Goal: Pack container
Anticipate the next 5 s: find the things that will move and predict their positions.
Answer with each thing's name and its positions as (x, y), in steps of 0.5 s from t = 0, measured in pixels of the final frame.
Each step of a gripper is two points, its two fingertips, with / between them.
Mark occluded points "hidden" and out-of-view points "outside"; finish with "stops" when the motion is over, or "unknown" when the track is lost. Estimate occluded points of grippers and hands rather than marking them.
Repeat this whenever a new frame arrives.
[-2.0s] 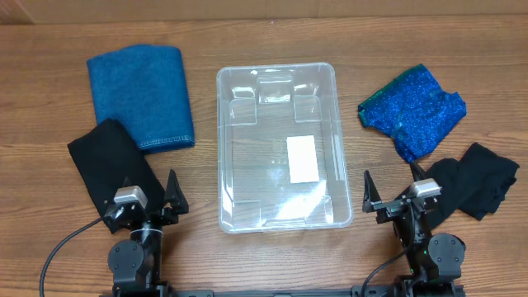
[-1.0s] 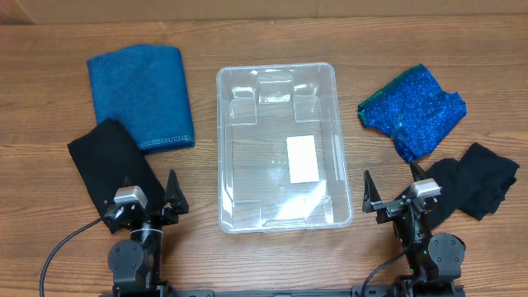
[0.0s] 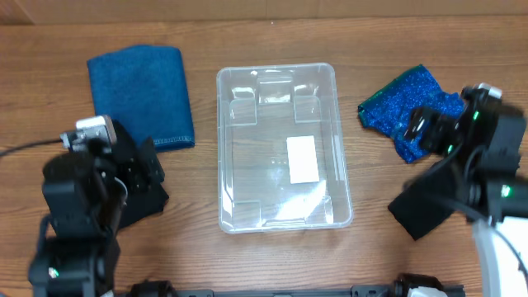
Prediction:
blue sequined garment: (412, 111) (405, 110) (398, 109) (361, 109) (295, 118) (271, 133) stops
narrow folded black cloth: (430, 199) (430, 199) (430, 199) (430, 199) (430, 199) (430, 199) (430, 199) (409, 173) (356, 110) (283, 179) (284, 189)
robot's left gripper: (99, 155)/(151, 143) (94, 144)/(147, 131) (95, 143)/(148, 130) (95, 143)/(148, 130) (95, 143)/(148, 130) (96, 146)/(148, 133) stops
robot's right gripper: (412, 115)/(457, 129) (432, 114)/(463, 135) (418, 117)/(432, 129) (423, 79)/(424, 80) (286, 126)/(288, 126) (281, 115)/(315, 99) (484, 145)/(522, 183) (429, 194)/(442, 214) (404, 113)/(405, 114) (293, 197)/(293, 196) (293, 134)/(325, 103)

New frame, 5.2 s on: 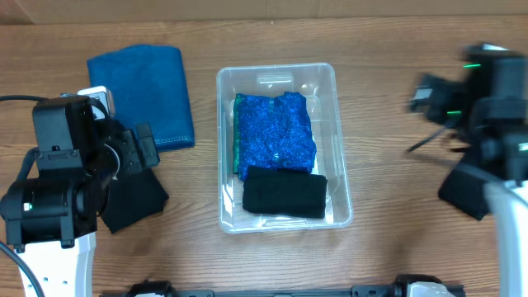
small black garment: (482, 180) (475, 176) (443, 169) (312, 152) (283, 167) (279, 189) stops
robot's left gripper: (96, 149)/(149, 137) (96, 150)/(149, 137) (96, 150)/(149, 137) (97, 150)/(149, 137) (97, 150)/(149, 137) (97, 152)/(149, 139) (97, 152)/(149, 139) (97, 152)/(149, 139) (98, 156)/(150, 143) (58, 183)/(91, 148) (94, 205)/(117, 175)
robot's right gripper: (416, 91)/(468, 105) (491, 172)/(512, 208) (467, 173)/(468, 174) (340, 115)/(341, 114) (281, 198)/(281, 196) (288, 164)/(313, 130) (294, 214)/(294, 214) (283, 181)/(286, 179) (296, 164)/(300, 161) (394, 119)/(444, 125) (388, 120)/(437, 126)

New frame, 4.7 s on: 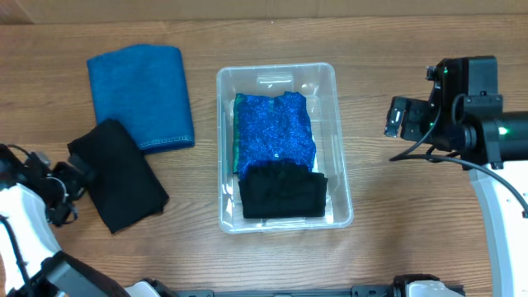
large folded black cloth: (118, 174) (118, 174) (122, 173) (139, 139) (262, 109) (286, 116) (296, 128) stops
robot's left gripper: (72, 206)/(96, 170) (96, 209)/(119, 179) (115, 185)/(120, 176) (132, 147)/(133, 146) (270, 106)/(272, 105) (273, 125)/(276, 123) (286, 135)/(295, 128) (292, 103)/(292, 103) (272, 144)/(276, 145) (68, 118)/(107, 93) (94, 119)/(115, 102)

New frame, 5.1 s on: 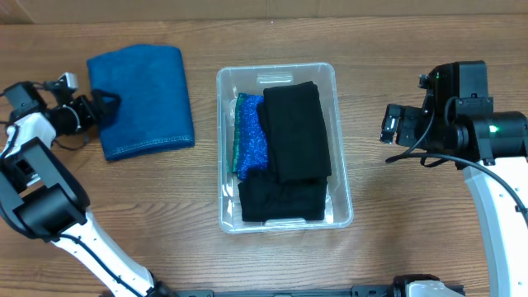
folded blue denim: (141, 101) (155, 108) (224, 101) (274, 114) (283, 128) (279, 134) (276, 141) stops
robot's left gripper: (100, 114)/(120, 98) (145, 118)/(146, 117) (194, 80)/(197, 80) (274, 117)/(277, 116) (284, 122)/(287, 121) (212, 116)/(230, 115) (243, 109)/(244, 109) (214, 86)/(245, 89) (85, 113)/(133, 91) (85, 215)/(141, 199) (94, 231)/(149, 216)
robot's right gripper: (384, 129)/(432, 134) (384, 132)/(432, 138) (391, 133)/(439, 140) (415, 137)/(465, 151) (419, 136)/(468, 153) (419, 136)/(468, 153) (419, 136)/(468, 153) (405, 129)/(451, 143) (354, 101)/(398, 96) (378, 164)/(425, 162) (377, 190)/(423, 189)

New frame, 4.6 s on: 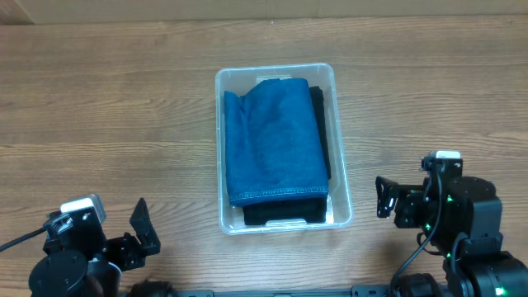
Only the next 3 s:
robot's left gripper: (87, 217)/(143, 202) (95, 233)/(149, 218) (95, 233)/(149, 218) (95, 233)/(150, 218) (96, 233)/(150, 218) (99, 230)/(152, 216) (122, 177)/(165, 168)
robot's right gripper: (377, 184)/(424, 183) (377, 190)/(423, 189) (381, 194)/(429, 192) (377, 181)/(422, 173) (362, 173)/(406, 163) stops

